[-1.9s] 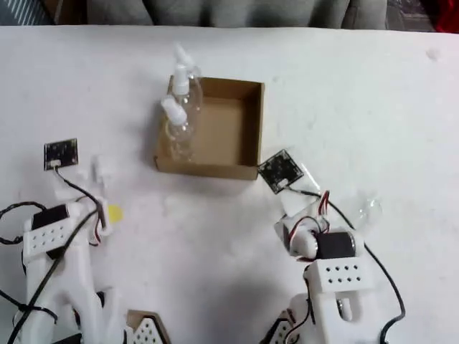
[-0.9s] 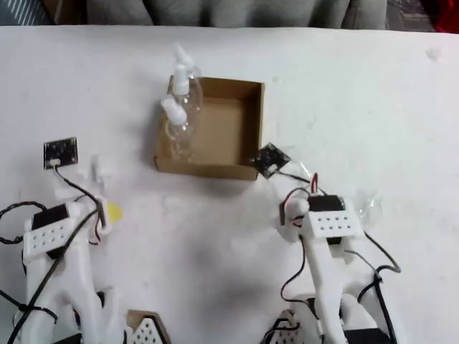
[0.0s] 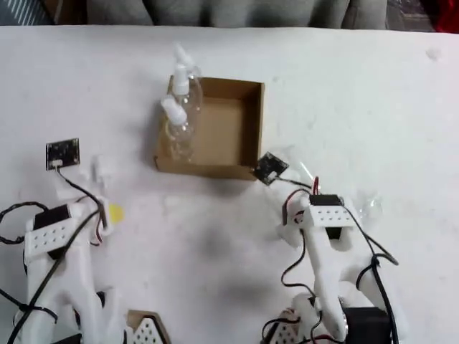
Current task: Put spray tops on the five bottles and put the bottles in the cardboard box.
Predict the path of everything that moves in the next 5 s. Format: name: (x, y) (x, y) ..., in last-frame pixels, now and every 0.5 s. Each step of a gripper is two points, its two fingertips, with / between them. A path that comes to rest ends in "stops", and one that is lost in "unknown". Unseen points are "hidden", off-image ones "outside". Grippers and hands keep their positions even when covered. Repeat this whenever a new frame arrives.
left gripper: (100, 217)/(123, 213) (100, 217)/(123, 213) (100, 217)/(123, 213) (100, 217)/(123, 213) (100, 217)/(123, 213) (100, 217)/(123, 213) (100, 217)/(123, 213) (100, 217)/(123, 213) (121, 207)/(144, 209) (163, 254)/(164, 271) (181, 263)/(177, 285)
right gripper: (293, 221)/(303, 214) (296, 204)/(306, 197) (276, 213)/(285, 204) (221, 261)/(227, 249) (242, 247)/(251, 232) (268, 237)/(280, 221) (312, 241)/(327, 236) (356, 244)/(374, 252) (364, 247)/(384, 257) stops

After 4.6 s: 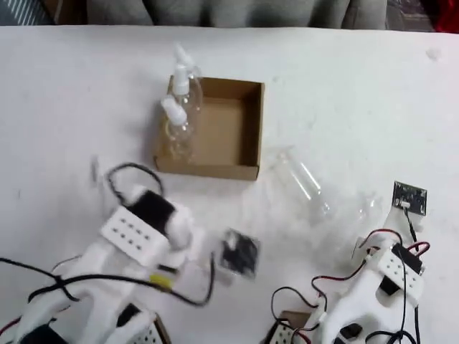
left gripper: (171, 265)/(166, 286) (184, 263)/(180, 284) (196, 260)/(193, 282) (207, 258)/(204, 281) (210, 259)/(205, 282) (215, 262)/(210, 278) (214, 260)/(211, 273) (190, 239)/(195, 248) (167, 219)/(180, 225) (166, 221)/(187, 228) (162, 218)/(191, 230)

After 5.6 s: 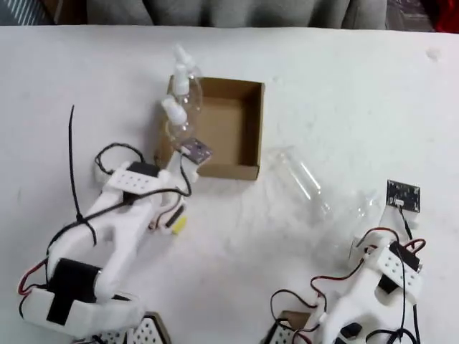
left gripper: (158, 217)/(175, 232) (156, 217)/(170, 229) (153, 217)/(164, 226) stops
right gripper: (362, 246)/(382, 256) (362, 245)/(382, 255) (362, 244)/(382, 254) (379, 228)/(400, 240) (360, 216)/(388, 231) (351, 210)/(381, 229) (342, 210)/(374, 232) (350, 206)/(382, 226) (362, 204)/(393, 223) (370, 218)/(399, 236) (374, 214)/(401, 230)

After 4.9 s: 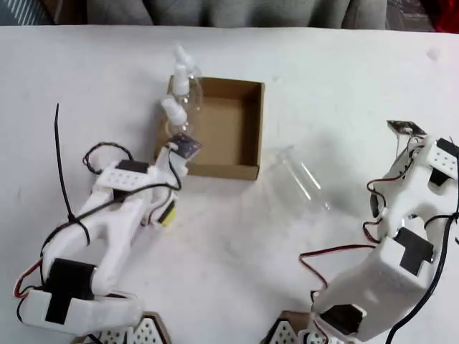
white spray top: hidden hidden hidden hidden hidden hidden hidden hidden hidden (81, 133) (68, 136)
clear plastic bottle: hidden hidden hidden hidden hidden (337, 154) (294, 136) (257, 147) (235, 166) (199, 196) (191, 207)
left gripper: (153, 217)/(164, 226) (153, 217)/(164, 226) (153, 217)/(164, 226) (153, 217)/(164, 226) (153, 217)/(164, 226) (153, 217)/(164, 226) (153, 217)/(164, 226) (153, 217)/(164, 226) (138, 206)/(153, 210) (77, 141)/(98, 133) (66, 143)/(87, 132)
right gripper: (374, 214)/(402, 231) (374, 214)/(398, 229) (376, 206)/(401, 221) (379, 198)/(404, 212) (357, 178)/(386, 186) (320, 150)/(354, 152) (272, 133)/(310, 131) (234, 143)/(273, 137) (209, 163)/(252, 156) (177, 199)/(214, 181) (171, 213)/(204, 191)

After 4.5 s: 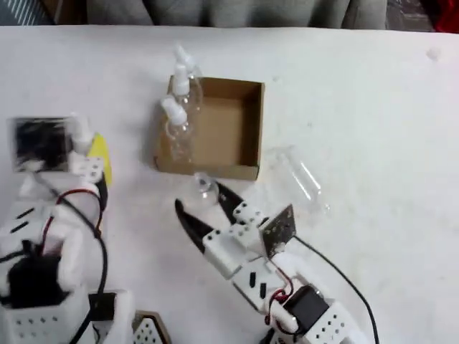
white spray top: (81, 133) (68, 136) (56, 139) (43, 141) (65, 141) (88, 142) (114, 147) (141, 154) (159, 159) (167, 167) (187, 163)
clear plastic bottle: (199, 196) (191, 207) (184, 218) (176, 229) (177, 226) (178, 223) (176, 221) (180, 215) (190, 206) (196, 202) (208, 193)
left gripper: (77, 141)/(98, 133) (66, 143)/(87, 132) (55, 145)/(76, 131) (44, 148)/(65, 130) (66, 147)/(87, 133) (88, 147)/(109, 136) (111, 151)/(133, 142) (135, 158)/(158, 152) (149, 160)/(178, 159) (150, 157)/(190, 161) (135, 149)/(172, 149)
right gripper: (177, 199)/(214, 181) (171, 213)/(204, 191) (165, 226)/(193, 201) (158, 240)/(182, 211) (159, 238)/(183, 210) (159, 235)/(184, 208) (158, 233)/(183, 206) (162, 226)/(187, 199) (170, 217)/(197, 188) (175, 213)/(202, 184) (188, 199)/(217, 176)

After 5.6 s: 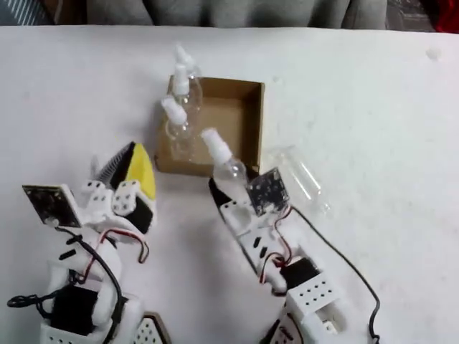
white spray top: (217, 146) (252, 125) (275, 115) (264, 118) (262, 136) (259, 154) (260, 161) (263, 161) (265, 152) (261, 107) (258, 80)
clear plastic bottle: (231, 177) (255, 160) (266, 147) (251, 147) (250, 160) (248, 173) (250, 175) (253, 172) (256, 161) (254, 124) (253, 101)
left gripper: (133, 142)/(140, 143) (174, 158)/(181, 159) (215, 178)/(221, 181) (237, 202)/(242, 207) (236, 207)/(241, 212) (234, 211)/(239, 218) (212, 206)/(218, 212) (177, 193)/(183, 198) (146, 183)/(153, 187) (132, 183)/(140, 184) (124, 183)/(132, 183)
right gripper: (211, 178)/(244, 165) (238, 161)/(270, 158) (246, 150)/(278, 148) (230, 142)/(265, 148) (227, 154)/(265, 156) (224, 166)/(265, 164) (225, 168)/(267, 164) (229, 164)/(271, 159) (232, 154)/(273, 148) (232, 119)/(270, 116) (232, 98)/(269, 96)

